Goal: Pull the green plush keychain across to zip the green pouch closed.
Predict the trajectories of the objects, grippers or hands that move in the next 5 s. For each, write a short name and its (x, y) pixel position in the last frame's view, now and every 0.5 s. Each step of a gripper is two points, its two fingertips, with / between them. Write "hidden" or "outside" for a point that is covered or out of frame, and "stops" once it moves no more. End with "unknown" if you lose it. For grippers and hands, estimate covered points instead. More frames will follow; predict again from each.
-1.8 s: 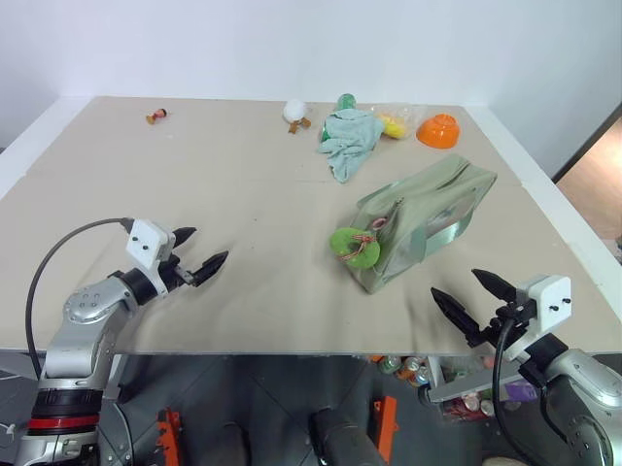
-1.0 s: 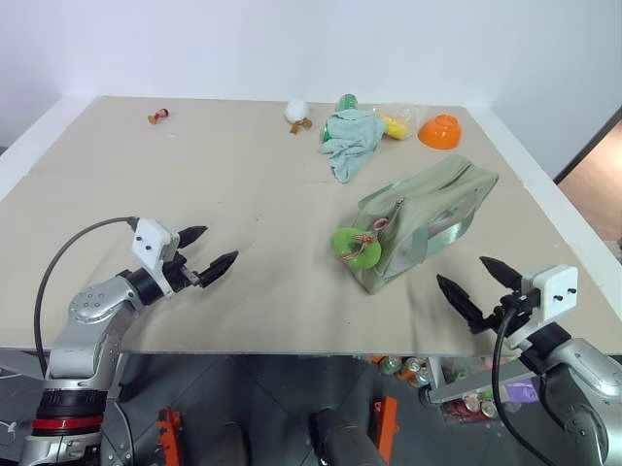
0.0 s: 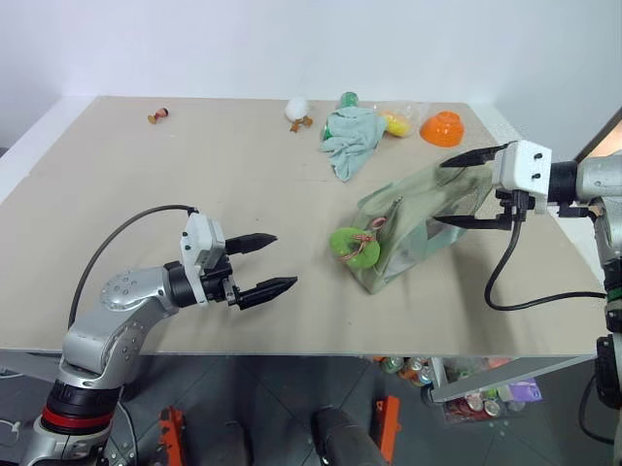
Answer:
green pouch with clear window: (421, 222) (415, 219) (398, 211) (373, 211) (344, 215) (352, 225) stops
green plush ring keychain: (355, 247) (352, 244) (323, 213) (290, 206) (256, 208) (259, 217) (262, 219) (261, 218) stops
left gripper: (278, 238)/(297, 279) (274, 237)/(295, 277) (267, 235)/(289, 274) (256, 234)/(277, 271) (243, 233)/(264, 268) (246, 232)/(267, 269) (251, 230)/(271, 268) (255, 230)/(274, 267) (255, 231)/(275, 268) (249, 228)/(272, 262) (228, 209)/(256, 234)
right gripper: (439, 165)/(433, 217) (429, 181)/(428, 205) (417, 178)/(412, 193) (378, 173)/(371, 191) (328, 167)/(323, 191) (401, 153)/(376, 194) (443, 169)/(409, 201) (447, 180)/(414, 206) (442, 199)/(420, 215) (436, 213)/(424, 221) (435, 214)/(423, 220)

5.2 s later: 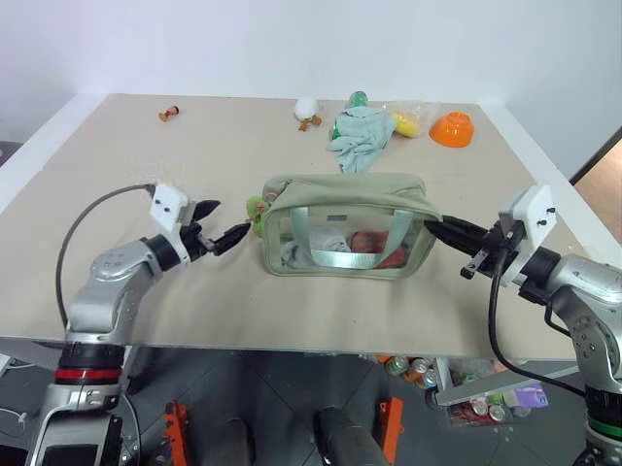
green plush ring keychain: (259, 215) (260, 214) (259, 210) (267, 187) (324, 143) (349, 150) (357, 171) (348, 182) (339, 179) (336, 173) (331, 172)
left gripper: (221, 202)/(251, 223) (241, 192)/(262, 214) (257, 201)/(260, 207) (265, 179)/(268, 184) (324, 132)/(327, 140) (348, 137)/(351, 145) (358, 148)/(358, 166) (346, 139)/(346, 181) (321, 130)/(329, 179) (295, 138)/(312, 184) (274, 179)/(295, 218)

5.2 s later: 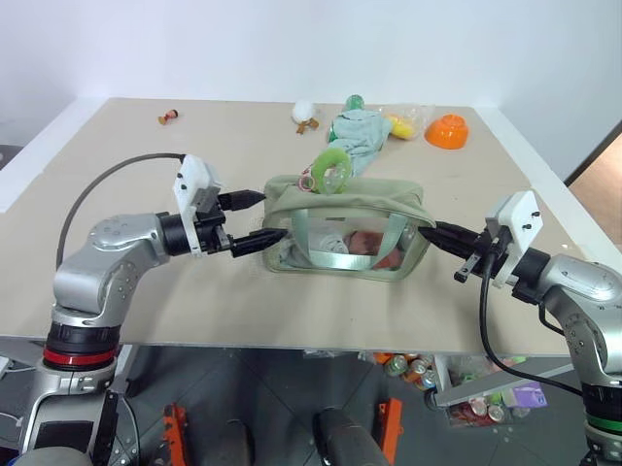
green plush ring keychain: (329, 172) (330, 172) (330, 172) (330, 172) (337, 172) (334, 172) (397, 170) (478, 168) (487, 212) (465, 255) (445, 268)
left gripper: (266, 196)/(289, 232) (277, 207)/(286, 219) (280, 211)/(284, 216) (280, 210)/(284, 215) (285, 211)/(288, 216) (286, 212)/(290, 217) (284, 211)/(288, 216) (281, 211)/(285, 215) (283, 212)/(287, 217) (284, 215)/(288, 219) (263, 208)/(276, 218)
right gripper: (429, 221)/(418, 228) (429, 222)/(418, 230) (452, 190)/(431, 207) (436, 115)/(405, 147) (364, 138)/(344, 169) (340, 158)/(334, 168) (404, 160)/(401, 166) (488, 159)/(485, 165) (497, 206)/(493, 211) (472, 254)/(467, 257) (470, 260)/(451, 267)

